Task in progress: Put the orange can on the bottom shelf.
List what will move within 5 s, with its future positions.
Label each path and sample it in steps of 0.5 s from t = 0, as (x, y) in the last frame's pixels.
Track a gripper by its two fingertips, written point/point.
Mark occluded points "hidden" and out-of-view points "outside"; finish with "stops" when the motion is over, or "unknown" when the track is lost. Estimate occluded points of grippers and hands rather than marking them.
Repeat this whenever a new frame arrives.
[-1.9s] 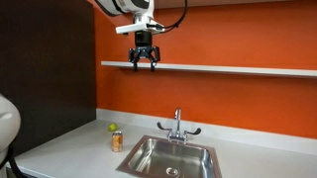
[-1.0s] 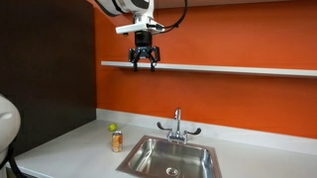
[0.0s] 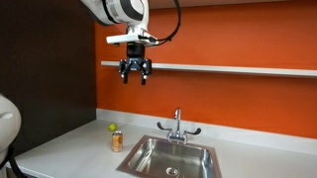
gripper: (144, 85)/(126, 84) (130, 96)/(111, 94) (126, 106)/(108, 104) (126, 115)/(107, 113) (122, 122)/(104, 120) (117, 131)/(98, 130) (112, 140)/(93, 138) (112, 144)/(93, 143) (113, 147)/(95, 146) (116, 148)/(99, 147) (118, 148)/(102, 147)

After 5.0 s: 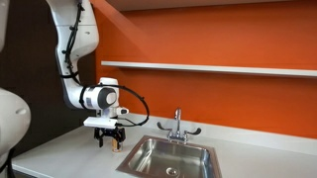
gripper: (118, 148)/(102, 147) (119, 146)/(104, 144) (120, 143)/(105, 141) (122, 142)/(108, 140) (123, 141)/(108, 138) (122, 141)/(108, 138) (123, 140)/(109, 138) (123, 140)/(110, 137) (124, 140)/(111, 137) (124, 140)/(113, 138) (123, 140)/(115, 138)

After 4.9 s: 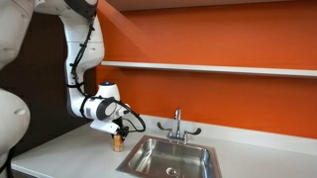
orange can: (118, 141) (121, 142) (122, 139) (119, 127) (117, 114) (115, 93) (113, 74) (111, 59) (111, 47) (115, 44) (120, 46)
gripper: (123, 140)/(114, 138) (127, 140)/(118, 138) (128, 137)/(119, 136) (127, 128)/(117, 127) (123, 112)/(113, 111) (119, 93)/(110, 93) (119, 70)/(109, 71) (117, 54)/(107, 55) (116, 42)/(106, 43) (121, 40)/(112, 41) (125, 43)/(116, 44)

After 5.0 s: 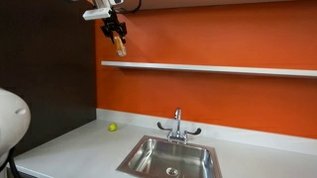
orange can: (120, 46) (123, 48) (126, 50) (128, 50) (131, 51) (132, 52) (133, 53) (134, 54) stops
gripper: (125, 43)/(116, 44) (128, 46)/(120, 47) (130, 46)/(122, 47) (134, 47)/(126, 48) (136, 49)/(128, 50) (136, 50)/(129, 50) (137, 51)/(130, 52) (138, 52)/(131, 52) (139, 52)/(132, 53) (142, 51)/(132, 52) (143, 50)/(132, 52)

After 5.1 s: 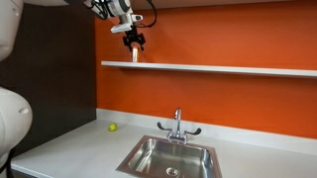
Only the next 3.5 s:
gripper: (143, 50)/(132, 51) (142, 48)/(131, 50) (139, 47)/(128, 49) (133, 46)/(121, 47) (126, 53)/(112, 55) (120, 74)/(105, 76) (118, 84)/(102, 85) (118, 84)/(102, 85)

